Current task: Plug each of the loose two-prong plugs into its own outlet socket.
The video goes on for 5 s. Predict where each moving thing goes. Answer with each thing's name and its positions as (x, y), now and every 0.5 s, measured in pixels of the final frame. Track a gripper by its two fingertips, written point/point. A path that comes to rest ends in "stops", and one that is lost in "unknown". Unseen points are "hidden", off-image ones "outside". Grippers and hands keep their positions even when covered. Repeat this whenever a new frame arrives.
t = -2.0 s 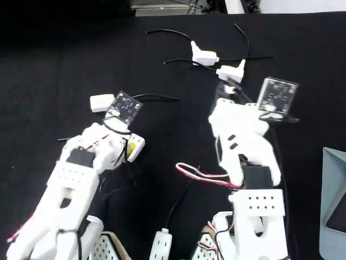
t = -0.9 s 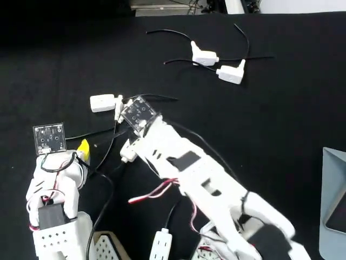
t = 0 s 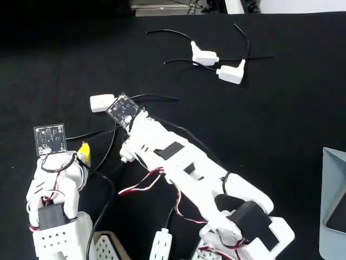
white outlet socket with black cord: (132, 148) (132, 148) (131, 147) (131, 149) (131, 149) (131, 149) (131, 149) (131, 150) (131, 154) stops
white two-prong plug with black cord: hidden hidden (134, 132) (138, 133) (139, 134) (138, 134) (139, 134) (137, 133) (135, 135) (134, 136) (132, 148)
left gripper: (86, 142)/(61, 142) (86, 141)/(61, 141) (86, 141)/(61, 141) (86, 141)/(61, 141) (86, 141)/(61, 141) (86, 141)/(61, 141) (86, 141)/(61, 141) (86, 141)/(61, 141) (85, 137)/(60, 138) (87, 118)/(63, 124) (116, 118)/(91, 119)
right gripper: (132, 142)/(139, 136) (133, 140)/(140, 134) (131, 136)/(138, 131) (135, 137)/(142, 131) (136, 138)/(143, 132) (135, 138)/(143, 132) (135, 138)/(143, 132) (133, 138)/(141, 132) (131, 139)/(140, 133) (129, 139)/(138, 133) (126, 151)/(136, 144)

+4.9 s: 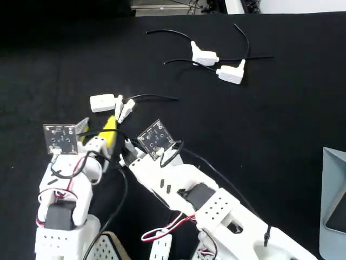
white two-prong plug with black cord: (131, 148) (134, 150) (138, 144) (140, 141) (141, 140) (141, 140) (141, 140) (140, 139) (139, 143) (140, 150) (142, 153)
left gripper: (114, 115)/(89, 118) (128, 127)/(102, 123) (88, 120)/(64, 128) (88, 121)/(64, 129) (88, 122)/(64, 129) (88, 122)/(64, 129) (88, 122)/(64, 129) (88, 122)/(64, 129) (98, 119)/(74, 125) (119, 129)/(96, 126) (134, 143)/(111, 133)
right gripper: (126, 151)/(136, 144) (128, 154)/(137, 146) (135, 148)/(142, 141) (137, 146)/(145, 140) (138, 144)/(146, 138) (138, 144)/(146, 138) (138, 144)/(146, 138) (137, 143)/(145, 137) (136, 148)/(144, 142) (137, 153)/(145, 147) (139, 156)/(147, 150)

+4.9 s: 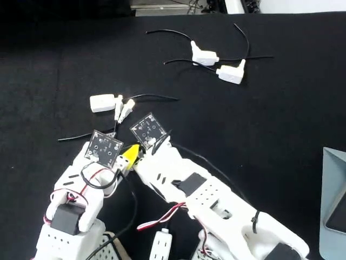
white outlet socket with black cord: (136, 160) (136, 159) (136, 159) (137, 159) (136, 159) (136, 158) (153, 136) (178, 108) (211, 91) (214, 92) (215, 93)
white two-prong plug with black cord: (142, 154) (144, 149) (147, 144) (147, 144) (146, 144) (145, 144) (162, 123) (189, 97) hidden (224, 84) (224, 84)
left gripper: (138, 145)/(116, 133) (116, 135)/(91, 133) (105, 131)/(79, 133) (103, 130)/(78, 133) (103, 130)/(77, 133) (103, 130)/(77, 133) (103, 130)/(77, 133) (103, 130)/(77, 133) (103, 130)/(77, 133) (103, 131)/(77, 133) (119, 146)/(94, 141)
right gripper: (138, 157)/(146, 151) (141, 153)/(149, 147) (144, 148)/(152, 142) (143, 148)/(151, 142) (141, 149)/(152, 142) (140, 149)/(150, 141) (158, 128)/(168, 121) (185, 101)/(195, 95) (217, 85)/(228, 83) (219, 86)/(231, 84) (223, 98)/(235, 97)

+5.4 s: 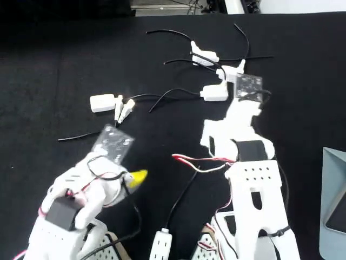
white outlet socket with black cord: (161, 245) (161, 245) (155, 222) (148, 199) (140, 184) (131, 172) (130, 170) (130, 170) hidden hidden hidden
left gripper: (147, 172)/(126, 156) (174, 204)/(162, 194) (163, 189)/(154, 182) (151, 174)/(145, 171) (135, 165)/(130, 163) (118, 158)/(113, 156) (118, 168)/(113, 157) (123, 176)/(120, 159) (131, 176)/(127, 158) (140, 175)/(134, 157) (149, 173)/(141, 156)
right gripper: (230, 109)/(241, 111) (262, 130)/(271, 137) (261, 131)/(270, 138) (261, 132)/(270, 140) (261, 133)/(270, 140) (261, 133)/(270, 140) (255, 134)/(265, 140) stops

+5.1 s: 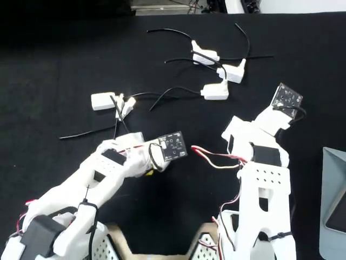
white outlet socket with black cord: hidden hidden hidden hidden hidden (155, 163) (150, 158) (143, 150) (138, 146) stops
left gripper: (150, 173)/(142, 156) (153, 176)/(145, 158) (155, 180)/(148, 161) (158, 184)/(151, 163) (160, 177)/(154, 159) (162, 171)/(157, 155) (159, 158)/(150, 145) (151, 141)/(137, 129) (128, 133)/(110, 126) (95, 139)/(75, 139) (78, 142)/(57, 146)
right gripper: (254, 135)/(263, 141) (254, 135)/(263, 142) (255, 135)/(264, 142) (256, 135)/(265, 142) (258, 136)/(267, 143) (260, 136)/(269, 143) (261, 136)/(270, 144) (261, 136)/(270, 144) (252, 133)/(262, 139) (204, 122)/(216, 124) (151, 112)/(165, 112)

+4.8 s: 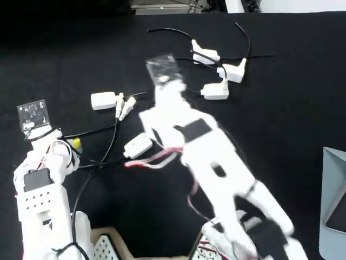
white two-prong plug with black cord: (128, 108) (128, 108) (127, 109) hidden hidden (183, 122) (190, 137) hidden hidden hidden hidden
white two-prong plug with black cord: (119, 106) (119, 106) (119, 106) (120, 106) (127, 103) (133, 101) (134, 102) (134, 102) (135, 101) (138, 100) (140, 99)
right gripper: (164, 114)/(178, 112) (131, 109)/(145, 111) (124, 107)/(134, 110) (128, 106)/(136, 110) (157, 109)/(166, 113) (188, 120)/(196, 121) (193, 142)/(199, 136) (187, 146)/(193, 139) (189, 143)/(195, 136) (189, 151)/(195, 144) (188, 158)/(195, 152)

